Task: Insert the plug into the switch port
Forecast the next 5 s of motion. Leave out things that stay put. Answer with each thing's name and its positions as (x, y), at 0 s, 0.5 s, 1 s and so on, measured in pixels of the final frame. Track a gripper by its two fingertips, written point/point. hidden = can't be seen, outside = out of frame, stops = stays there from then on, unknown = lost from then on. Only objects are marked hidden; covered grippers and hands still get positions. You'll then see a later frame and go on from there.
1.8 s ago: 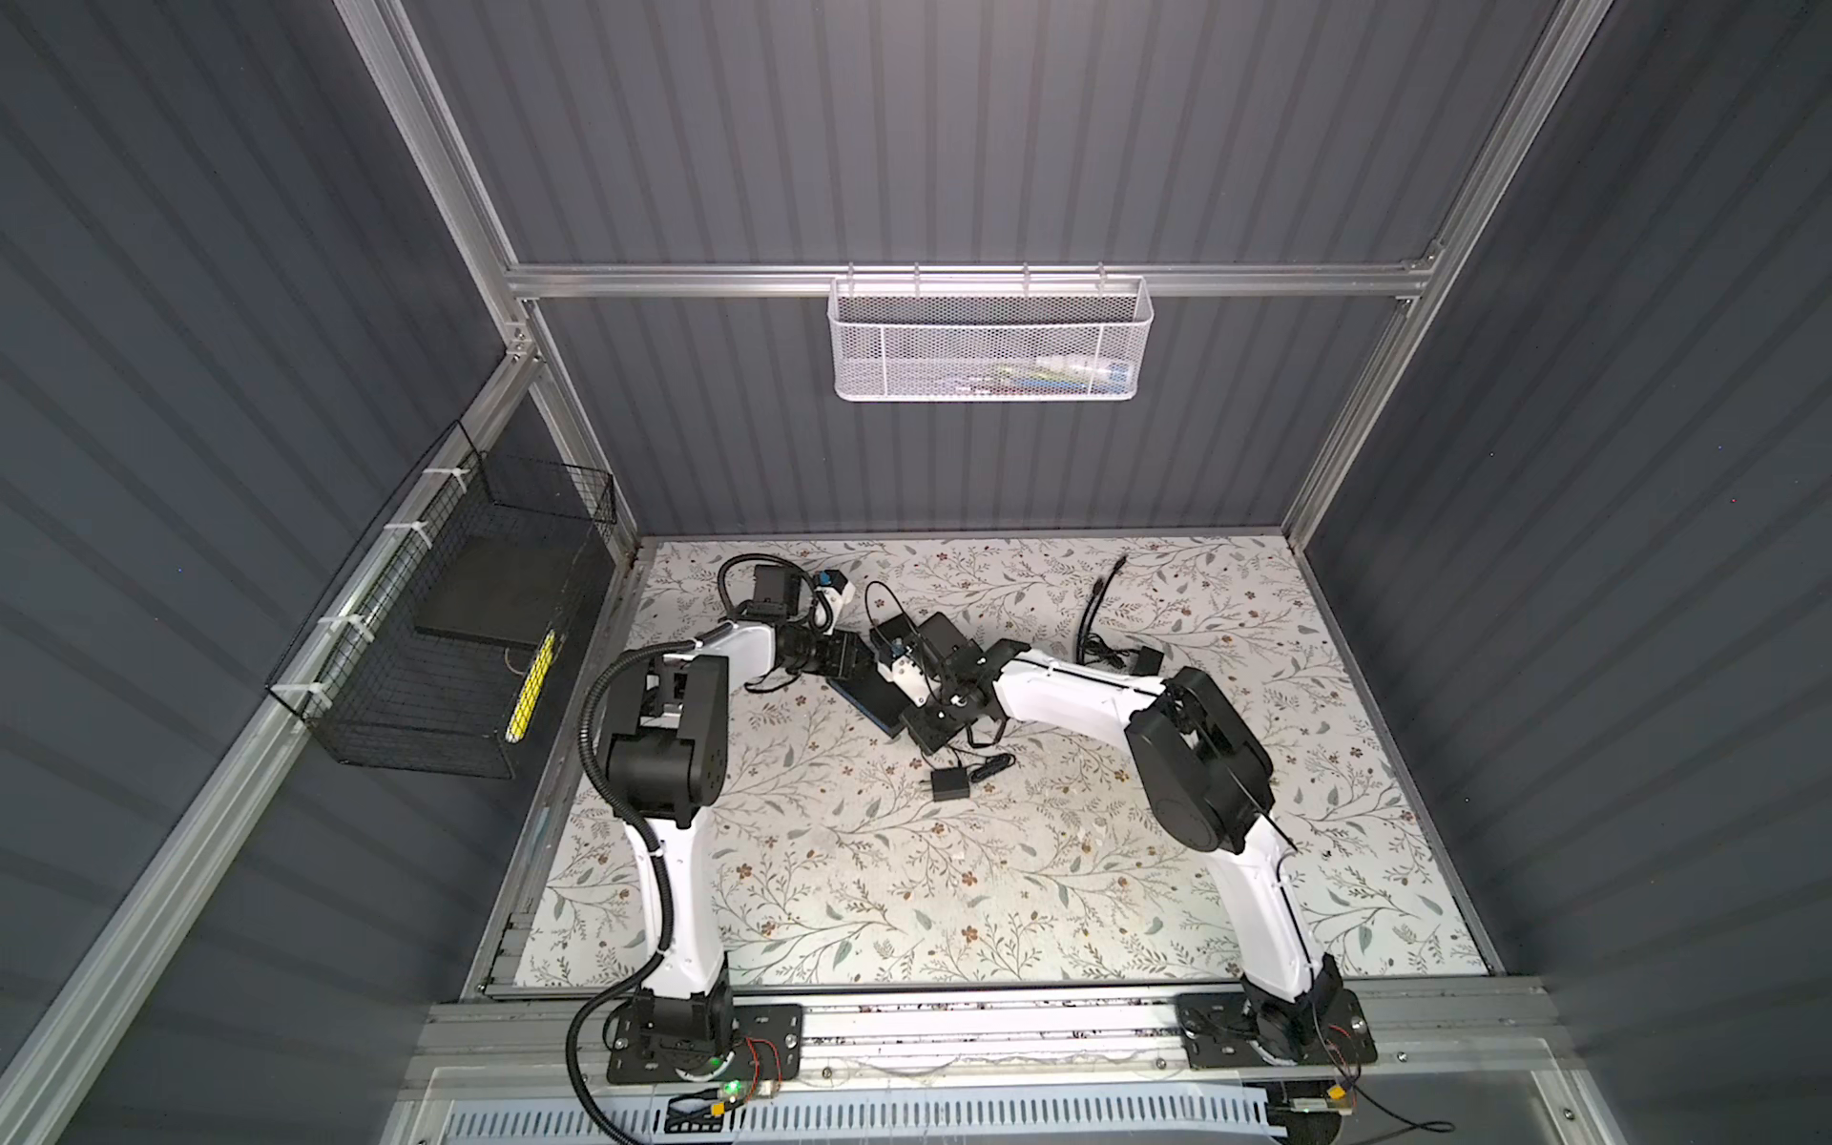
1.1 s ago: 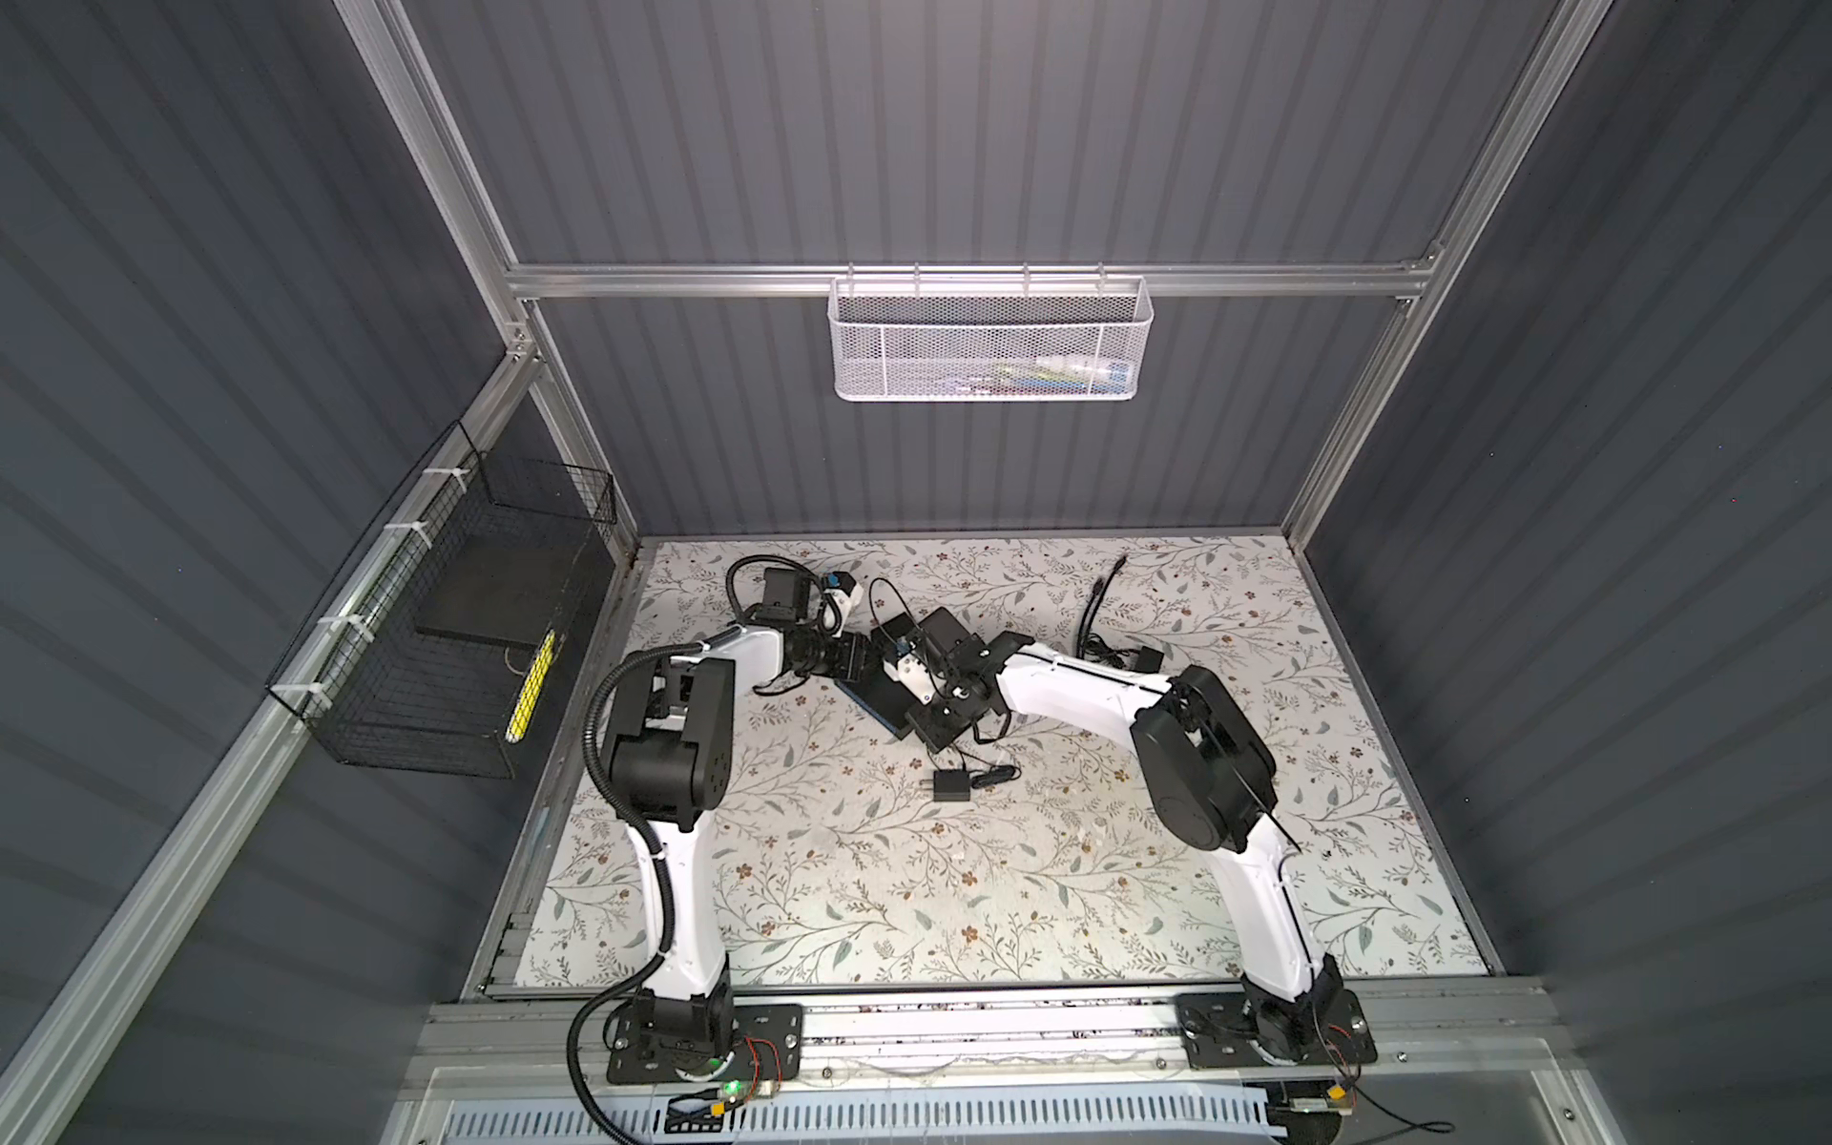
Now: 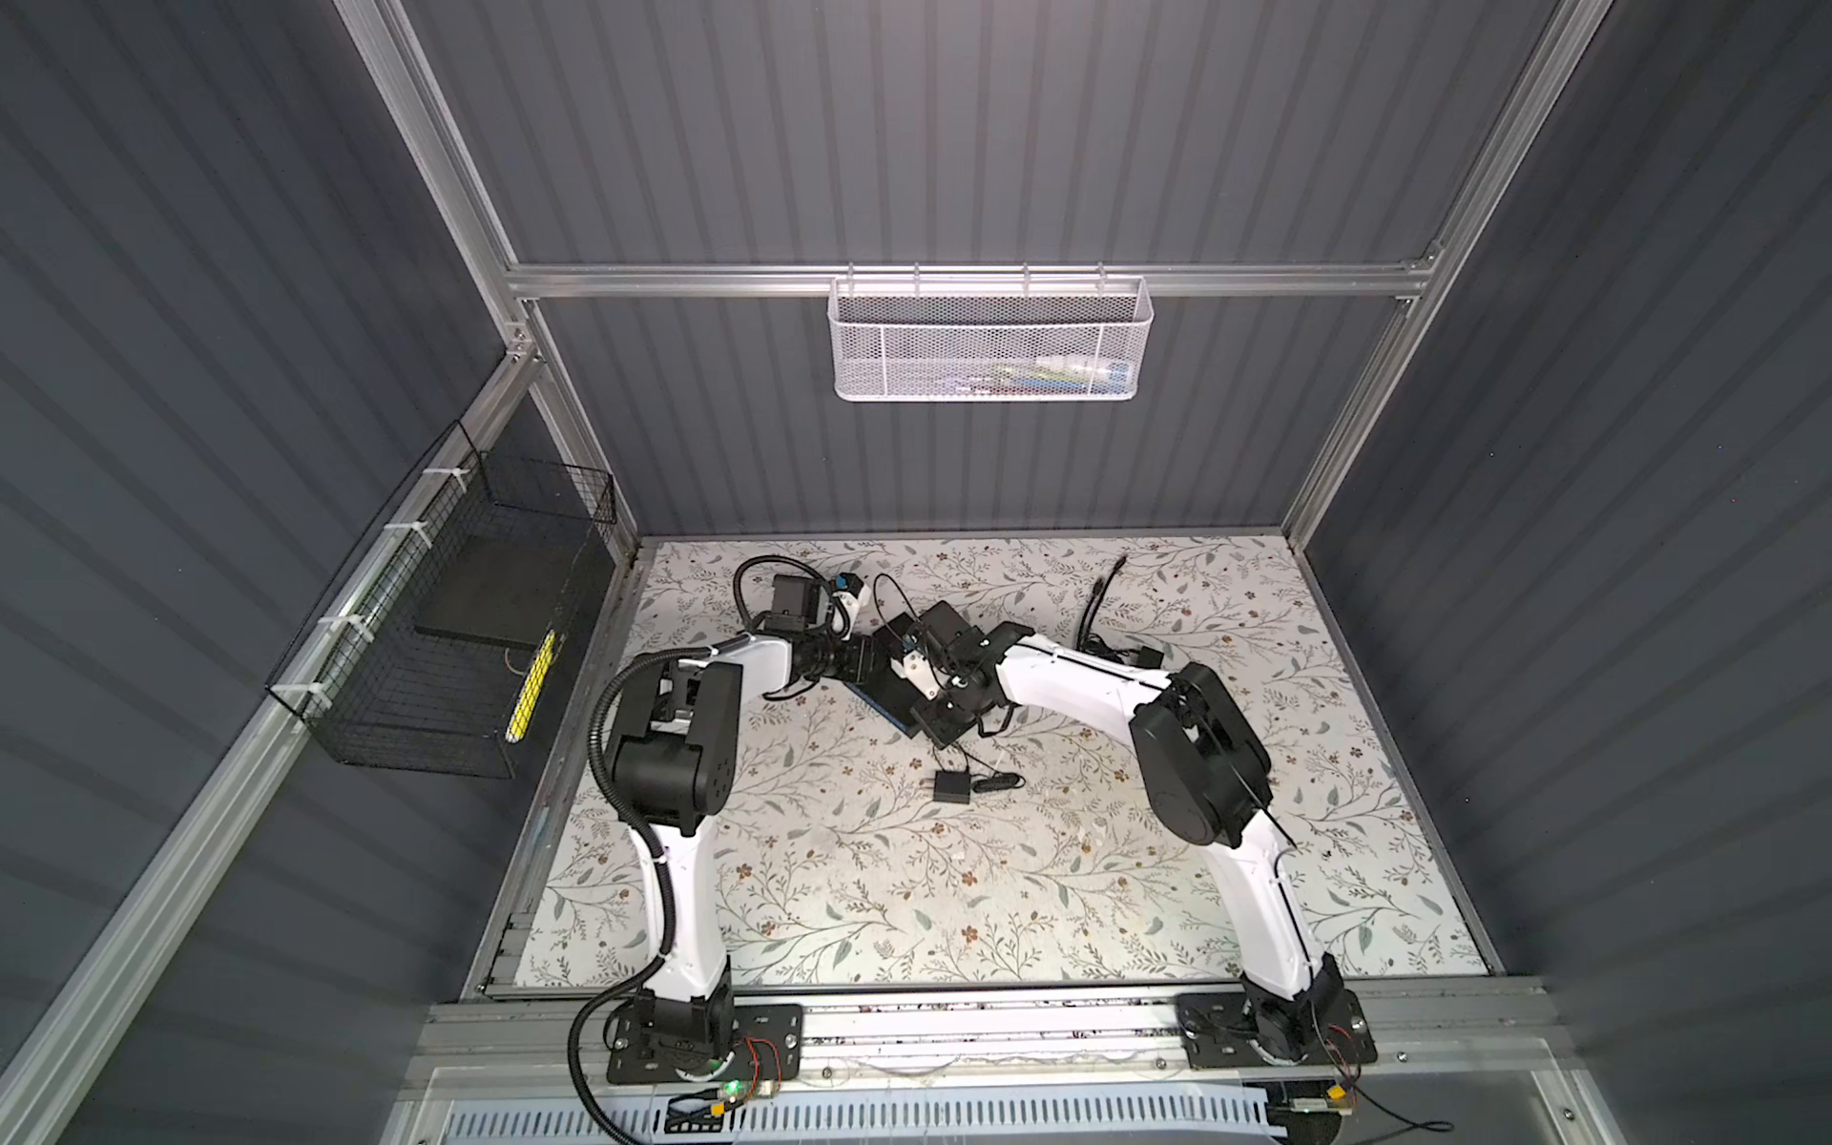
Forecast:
black network switch with blue edge: (890, 698) (893, 698) (896, 698) (902, 698) (933, 724) stops
left gripper: (862, 681)/(876, 664) (865, 681)/(879, 664) (865, 681)/(879, 664) (867, 684)/(882, 667) (893, 704)/(907, 684) stops
right gripper: (936, 744)/(948, 736) (939, 741)/(950, 733) (939, 739)/(950, 730) (942, 733)/(953, 724) (919, 687)/(933, 687) (997, 727)/(1011, 733) (990, 770)/(1005, 773) stops

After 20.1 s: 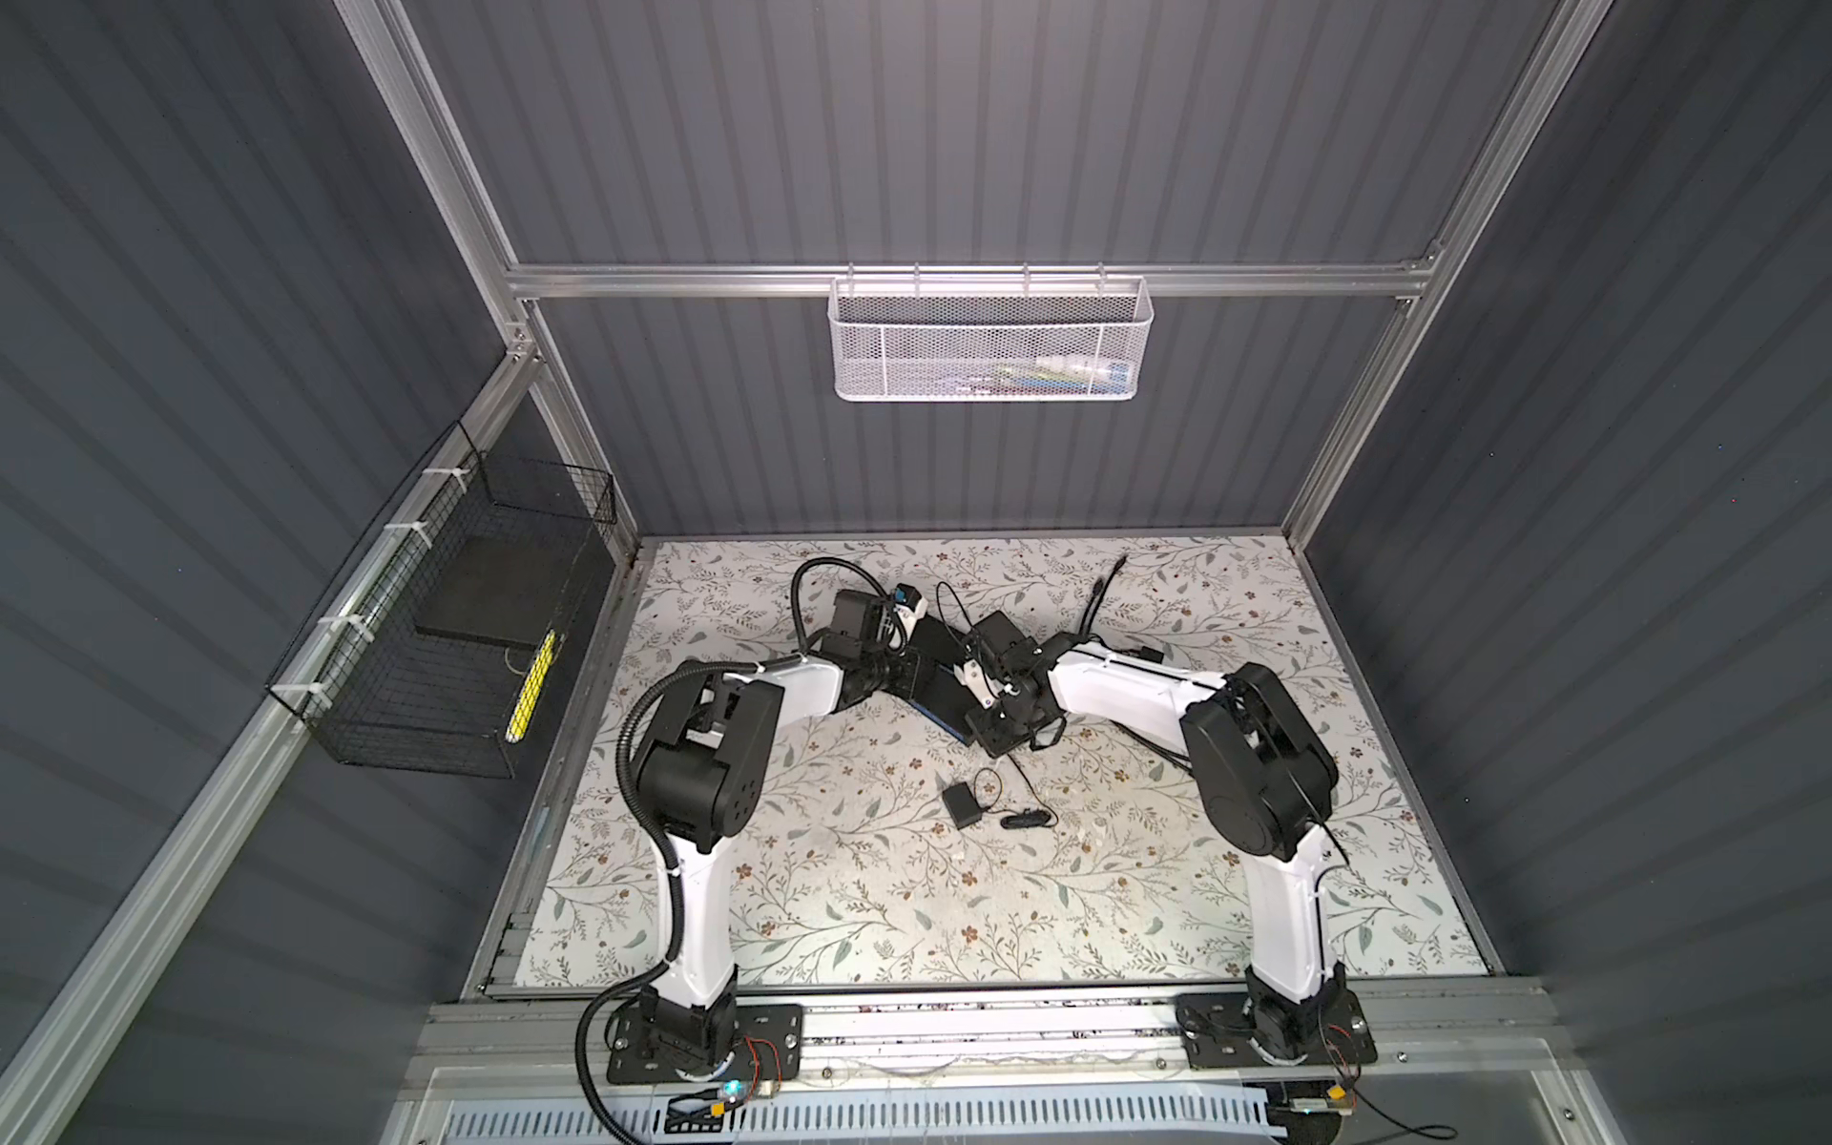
black network switch with blue edge: (948, 707) (944, 707) (939, 707) (920, 710) (900, 712) stops
left gripper: (910, 696)/(925, 676) (898, 701)/(912, 674) (889, 687)/(900, 669) (876, 711)/(884, 686) (864, 734)/(868, 704) (834, 676)/(841, 656) (867, 680)/(878, 660) (880, 680)/(893, 660) (876, 679)/(888, 658) stops
right gripper: (982, 750)/(996, 753) (1002, 729)/(1018, 739) (985, 705)/(991, 725) (964, 693)/(971, 712) (943, 681)/(951, 698) (1009, 645)/(1018, 665) (1108, 697)/(1120, 717) (1123, 684)/(1138, 701) (1066, 614)/(1083, 626) stops

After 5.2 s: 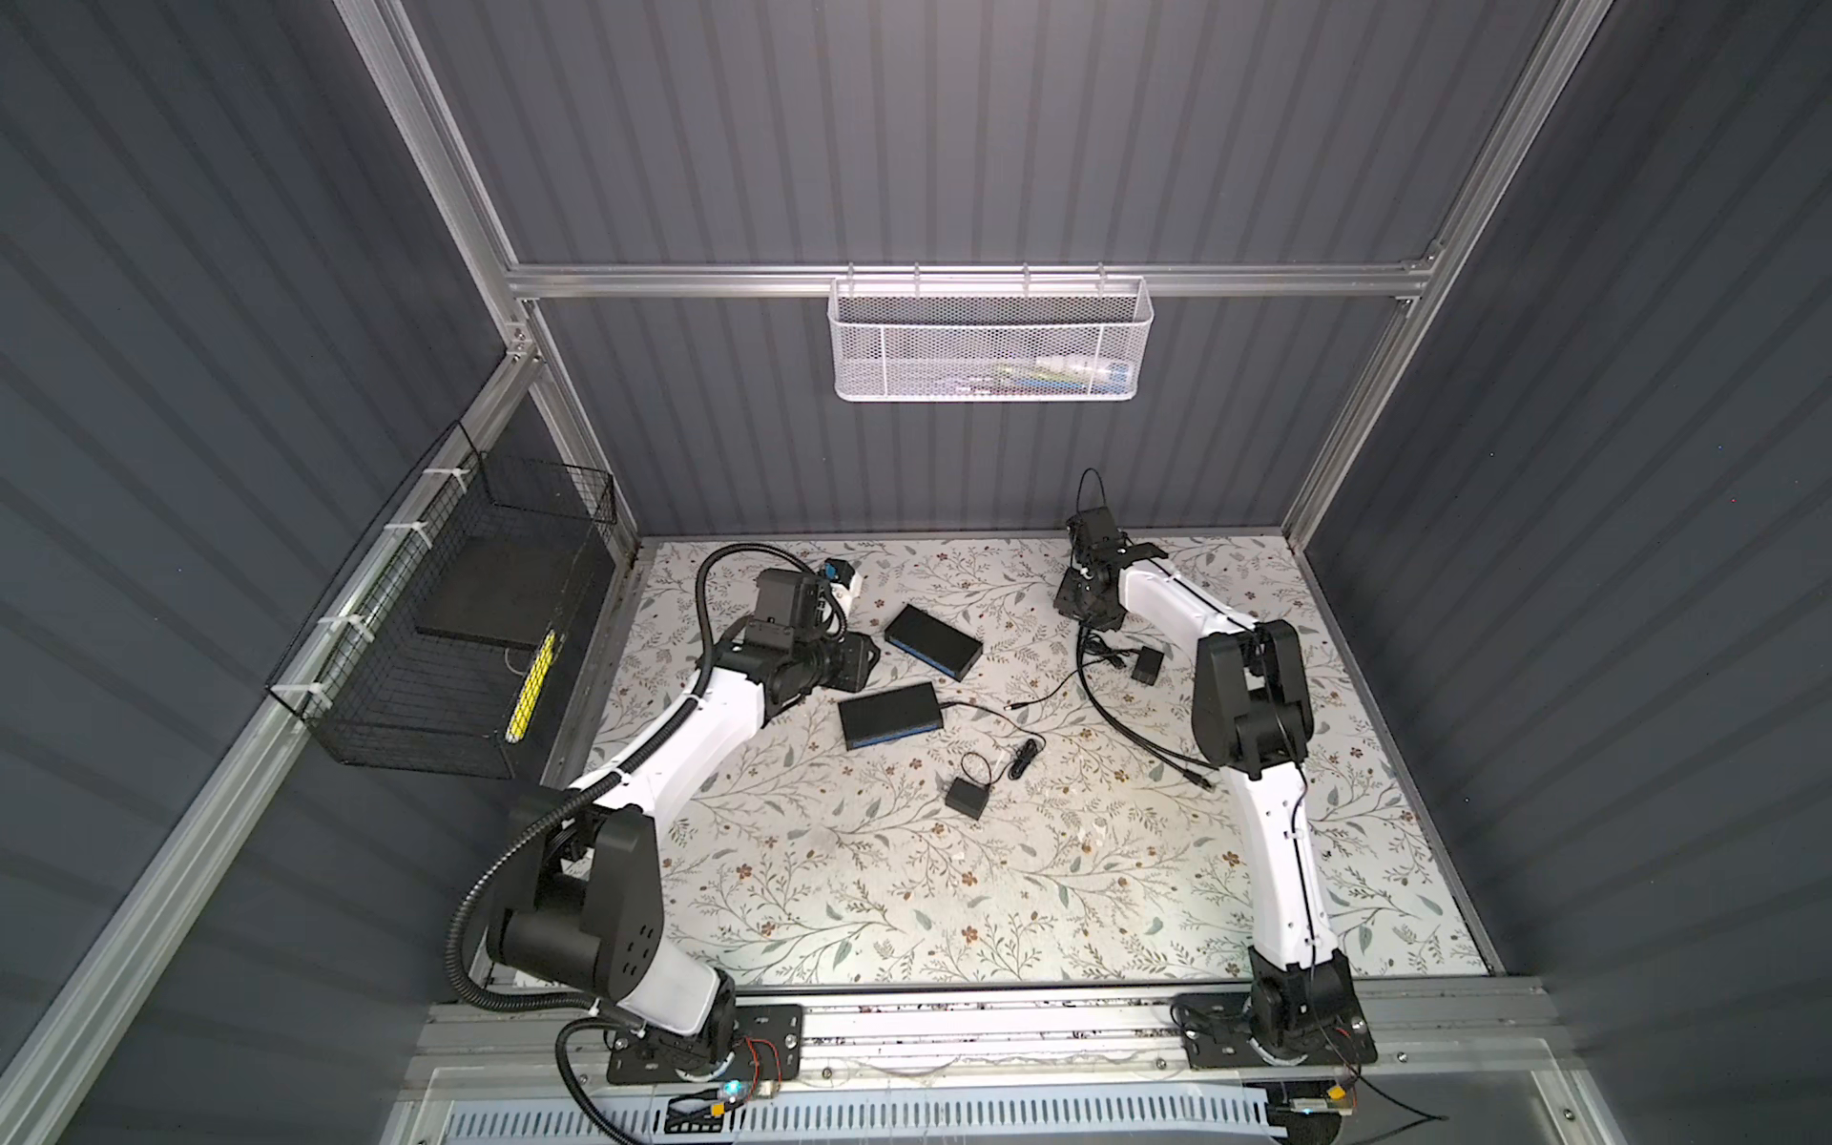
black ethernet cable: (1119, 687) (1116, 690) (1119, 690) (1131, 688) (1139, 700) (1138, 733) (1125, 754) (1112, 760) (1105, 758) stops
left gripper: (865, 684)/(876, 661) (862, 687)/(873, 664) (859, 687)/(873, 664) (863, 687)/(876, 665) (874, 687)/(886, 666) (915, 696)/(927, 677) (945, 684)/(956, 665) (968, 675)/(978, 657) stops
right gripper: (1059, 610)/(1079, 621) (1056, 613)/(1073, 624) (1062, 613)/(1073, 621) (1076, 592)/(1086, 601) (1090, 607)/(1097, 617) (1069, 660)/(1075, 671) (1046, 698)/(1052, 708) (1034, 717)/(1041, 726) stops

